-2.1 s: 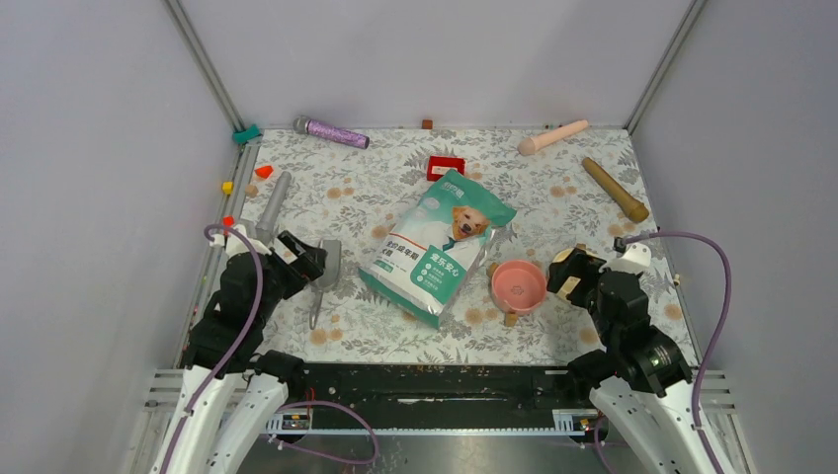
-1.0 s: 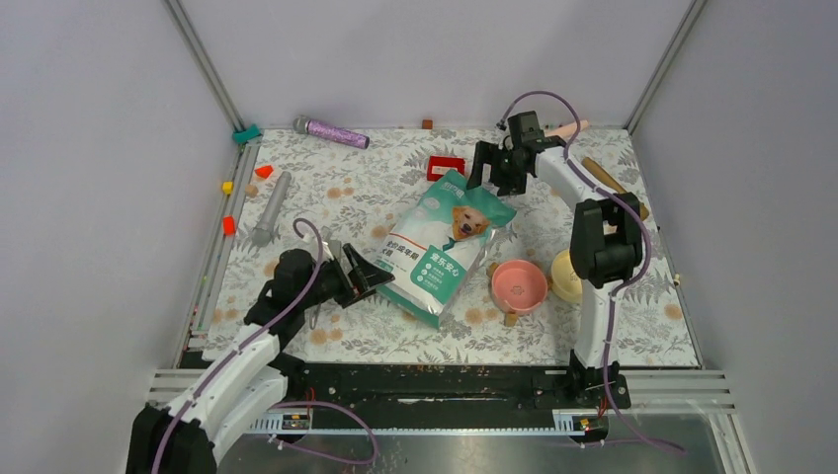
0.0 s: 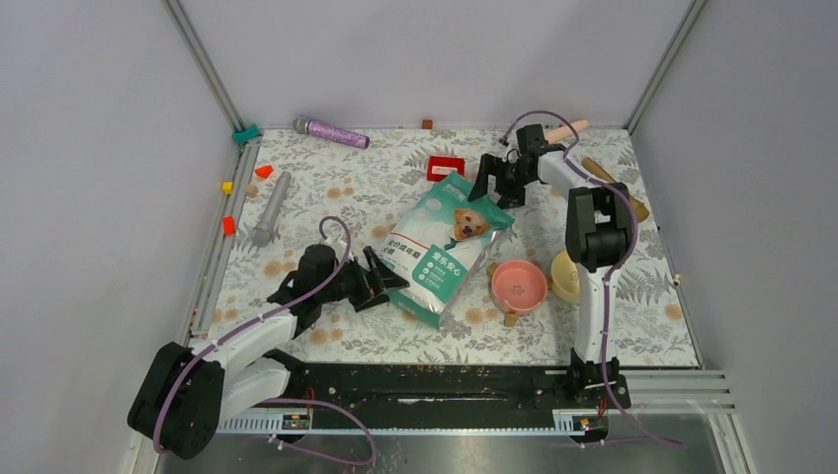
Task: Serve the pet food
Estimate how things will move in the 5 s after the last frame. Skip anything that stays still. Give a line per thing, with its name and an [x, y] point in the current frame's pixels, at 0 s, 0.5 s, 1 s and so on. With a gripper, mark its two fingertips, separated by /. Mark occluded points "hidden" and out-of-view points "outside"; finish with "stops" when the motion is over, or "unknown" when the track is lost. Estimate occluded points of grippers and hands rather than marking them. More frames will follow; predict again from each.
robot's left gripper: [389, 297]/[408, 283] [391, 296]/[411, 281] [390, 294]/[413, 281] [374, 279]/[400, 266] [387, 270]/[407, 261] [391, 261]/[411, 254] [390, 262]/[411, 255] [390, 264]/[412, 257] [388, 264]/[411, 256] [384, 264]/[409, 257] [377, 231]/[406, 222]
robot's right gripper: [469, 199]/[495, 207] [472, 205]/[472, 205] [461, 184]/[461, 184] [417, 215]/[417, 215] [411, 206]/[450, 195] [441, 195]/[483, 181] [432, 207]/[472, 188] [424, 175]/[466, 155] [408, 153]/[447, 133] [414, 160]/[452, 141] [410, 174]/[441, 155]

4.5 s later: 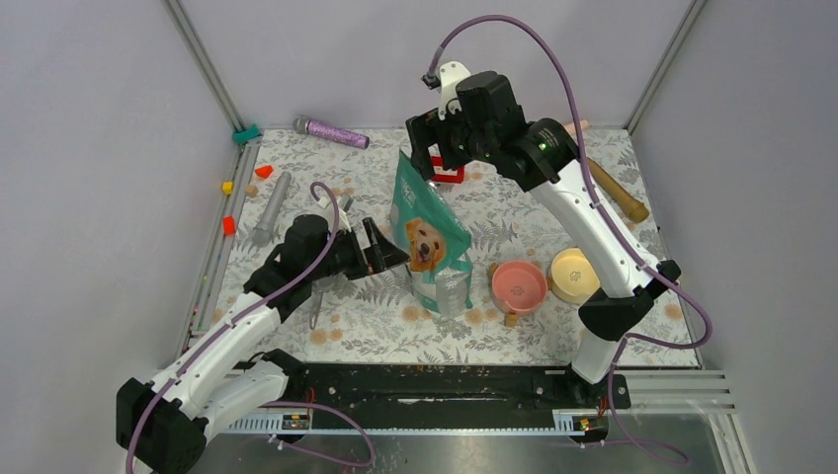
robot's left gripper: [384, 264]/[409, 256] [376, 228]/[406, 220] [383, 227]/[415, 218] [374, 223]/[406, 218] stops
robot's right gripper: [414, 161]/[451, 142] [410, 175]/[441, 156] [415, 182]/[443, 164] [411, 167]/[441, 152] [409, 164]/[438, 149] [410, 164]/[441, 149] [415, 171]/[443, 158] [416, 163]/[445, 150] [419, 167]/[448, 154] [414, 173]/[440, 161] [416, 175]/[436, 165]

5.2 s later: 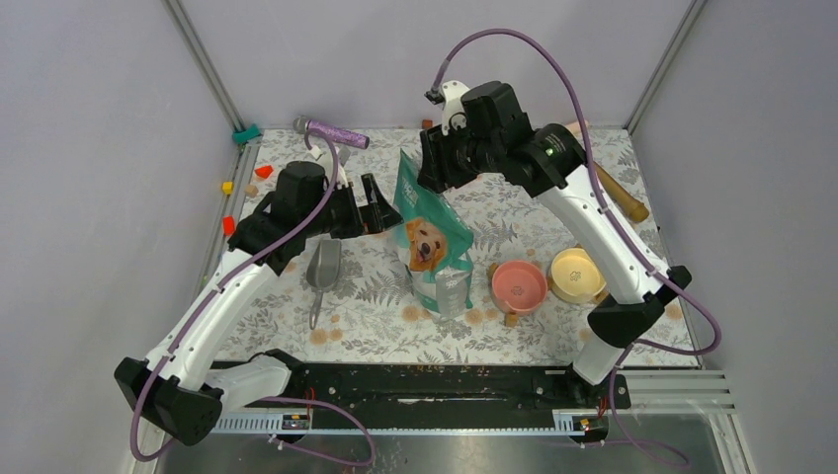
robot's left gripper: [369, 223]/[401, 218] [371, 225]/[403, 219] [369, 206]/[400, 197] [370, 193]/[397, 180] [380, 185]/[396, 177] [386, 188]/[399, 181] [385, 187]/[398, 180] [392, 185]/[398, 182] [396, 186]/[396, 186] [395, 190]/[395, 190] [392, 192]/[393, 192]
robot's right gripper: [420, 182]/[437, 173] [428, 187]/[436, 182] [419, 191]/[419, 191] [411, 197]/[411, 197] [409, 195]/[409, 195] [410, 195]/[410, 195] [409, 196]/[409, 196] [407, 196]/[407, 196] [420, 187]/[420, 187] [434, 173]/[434, 173] [415, 182]/[428, 174]

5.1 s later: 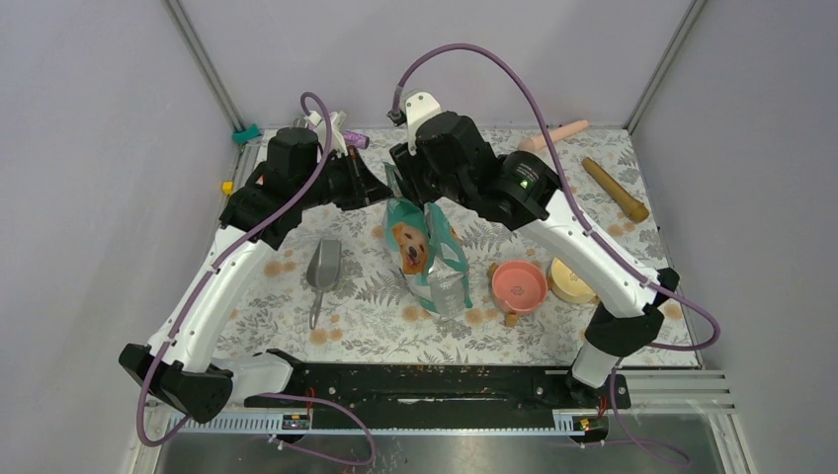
green pet food bag: [427, 244] [427, 245] [433, 241] [429, 242] [426, 241] [443, 234] [464, 225] [455, 218] [440, 213] [445, 215] [460, 227]
robot's left gripper: [392, 193]/[392, 193] [388, 195]/[389, 195] [378, 199]/[402, 196] [388, 202]/[409, 197] [405, 202]/[406, 202] [401, 205]/[402, 205] [379, 195]/[384, 194] [377, 196]/[405, 193] [374, 195]/[400, 189] [375, 193]/[399, 184] [418, 168]/[454, 161]
robot's right gripper: [406, 181]/[424, 169] [426, 198]/[443, 187] [436, 220]/[436, 220] [418, 223]/[418, 223] [419, 218]/[419, 218] [481, 180]/[481, 180] [504, 188]/[504, 188] [454, 188]/[454, 188] [435, 176]/[435, 176] [452, 181]/[452, 181] [485, 187]/[485, 187]

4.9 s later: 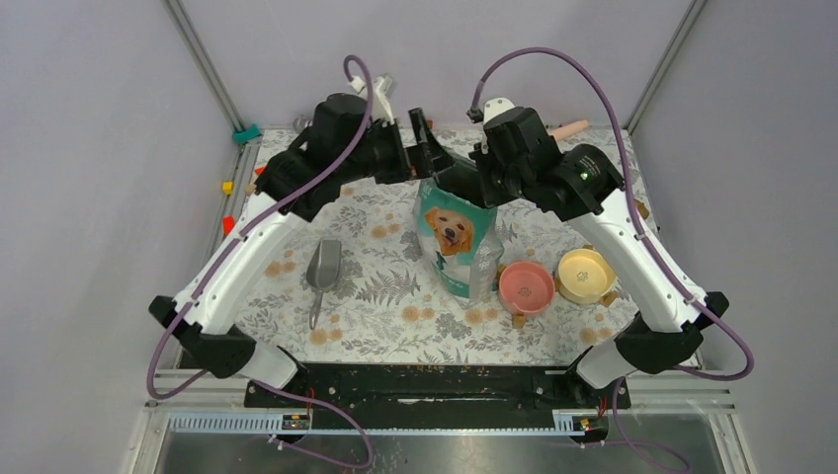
green pet food bag: [460, 227] [463, 230] [466, 232] [456, 237] [437, 226] stops
metal scoop: [323, 275] [323, 275] [323, 275] [323, 275] [323, 275] [323, 275] [323, 275] [323, 275] [323, 275] [332, 264] [356, 252]
robot's left gripper: [417, 168]/[453, 161] [406, 183]/[454, 189] [447, 207]/[448, 207] [418, 195]/[419, 195] [417, 164]/[422, 165] [384, 124]/[425, 130] [290, 242]/[330, 227] [289, 291]/[321, 268] [309, 287]/[323, 276] [321, 278]/[322, 277] [329, 253]/[330, 251]
robot's right gripper: [485, 187]/[485, 187] [495, 192]/[495, 192] [502, 190]/[502, 190] [492, 189]/[492, 189] [463, 190]/[467, 189] [459, 174]/[502, 164] [540, 222]/[582, 224] [528, 255]/[569, 262] [529, 263]/[567, 271] [532, 266]/[568, 275] [503, 273]/[534, 271]

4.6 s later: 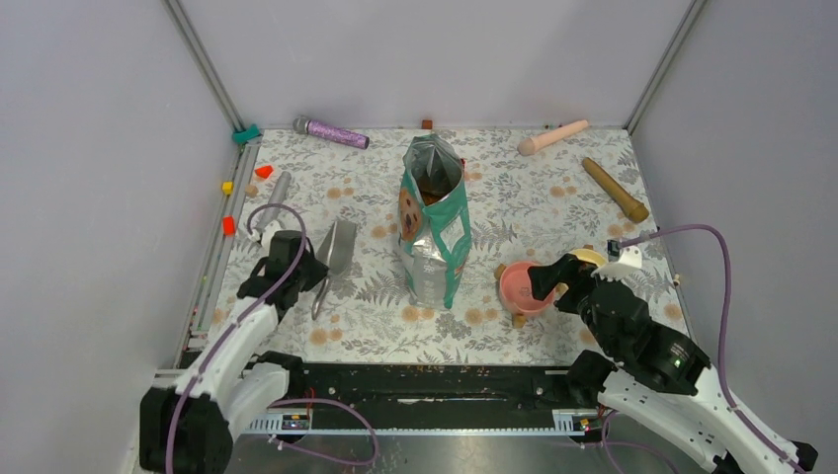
metal scoop: [334, 258] [365, 250] [395, 241] [424, 234] [449, 244] [469, 286] [475, 326] [472, 336] [454, 323] [425, 302] [421, 294]
robot's left gripper: [322, 269]/[323, 268] [341, 250]/[343, 248] [386, 236]/[388, 236] [409, 235]/[411, 235] [419, 238]/[448, 239] [413, 257]/[452, 275] [428, 291]/[459, 301] [454, 309]/[456, 310] [432, 310]/[434, 311] [388, 285]/[388, 285] [386, 281]/[387, 281]
robot's right gripper: [530, 267]/[565, 275] [489, 278]/[518, 273] [468, 272]/[490, 262] [455, 242]/[473, 238] [464, 233]/[464, 233] [477, 281]/[477, 281] [478, 314]/[478, 314] [474, 318]/[474, 318] [460, 314]/[486, 282] [453, 312]/[471, 299] [442, 299]/[451, 293]

